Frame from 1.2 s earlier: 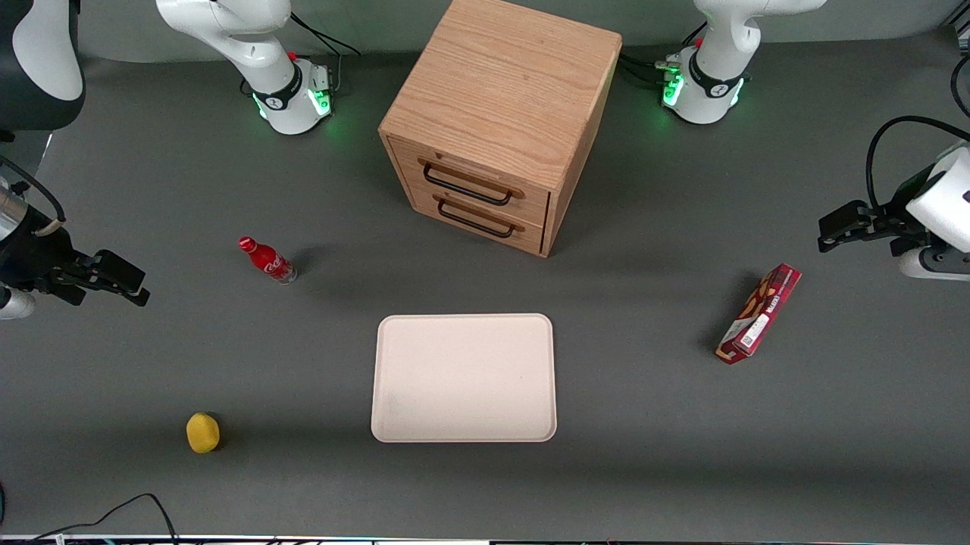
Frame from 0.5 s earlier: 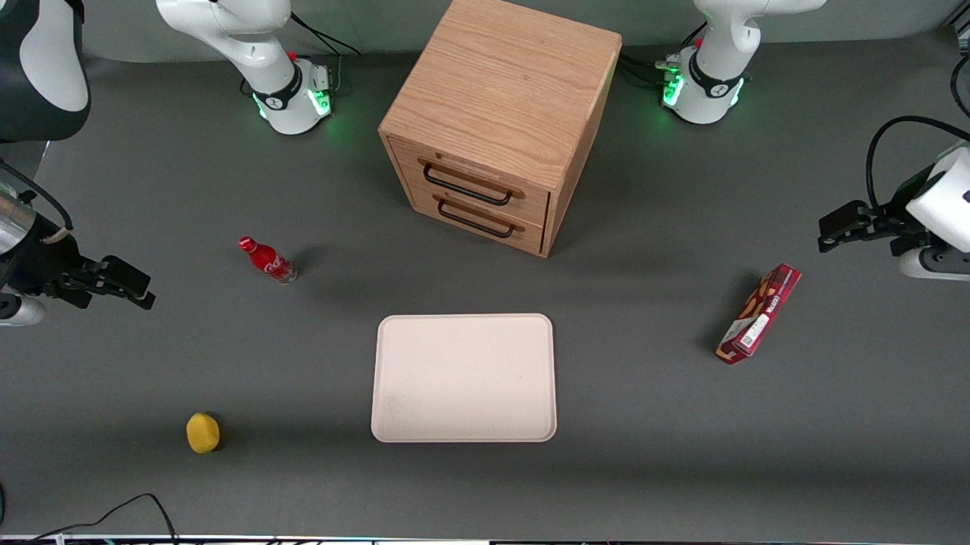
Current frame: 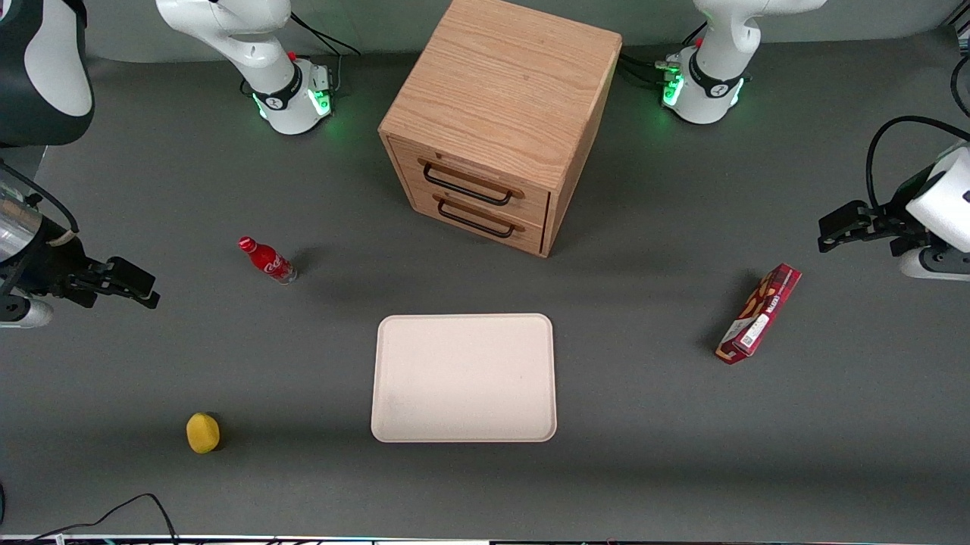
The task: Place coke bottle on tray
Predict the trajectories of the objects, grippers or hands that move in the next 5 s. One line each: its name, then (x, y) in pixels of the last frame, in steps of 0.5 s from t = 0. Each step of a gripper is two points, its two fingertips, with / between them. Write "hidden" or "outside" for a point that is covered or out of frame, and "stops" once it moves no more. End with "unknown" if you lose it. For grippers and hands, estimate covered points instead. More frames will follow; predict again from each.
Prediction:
red coke bottle: (268, 260) (268, 260) (268, 260) (268, 260) (268, 260) (268, 260) (270, 261) (273, 262) (295, 281) (338, 323) (380, 364)
gripper: (97, 303)/(155, 304) (100, 303)/(157, 304) (100, 303)/(157, 304) (154, 293)/(204, 291) (210, 267)/(254, 264) (224, 258)/(265, 255) (239, 253)/(271, 251) (250, 254)/(263, 253) (250, 252)/(264, 250) (276, 309)/(292, 307) (354, 364)/(369, 363)

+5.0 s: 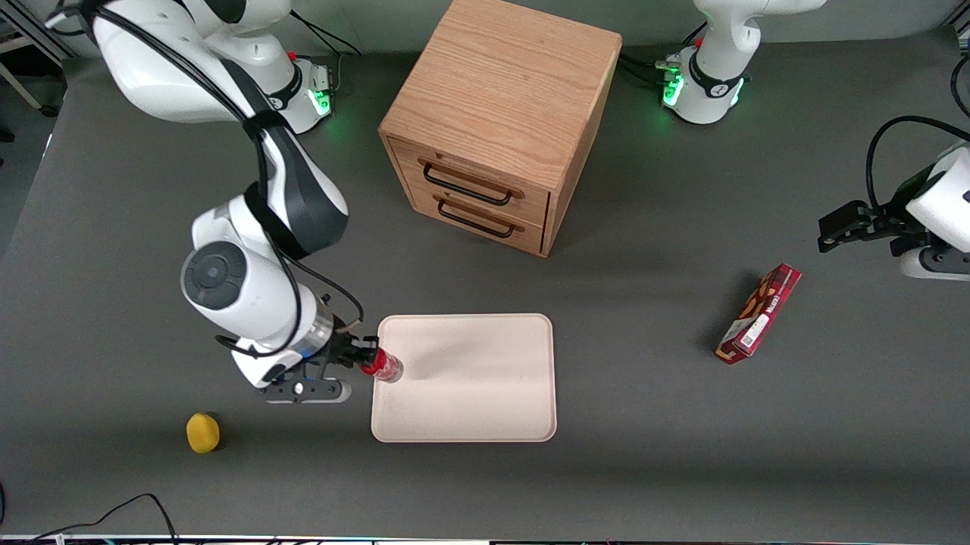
red coke bottle: (380, 363) (384, 388) (386, 403) stops
gripper: (353, 363)/(369, 363) (363, 391)/(379, 391) (364, 401)/(380, 402) (366, 402)/(382, 402) (360, 401)/(386, 401) (315, 383)/(367, 386) (193, 351)/(247, 360) (104, 299)/(162, 304) (51, 269)/(113, 266) (60, 258)/(121, 256) (64, 260)/(125, 259)

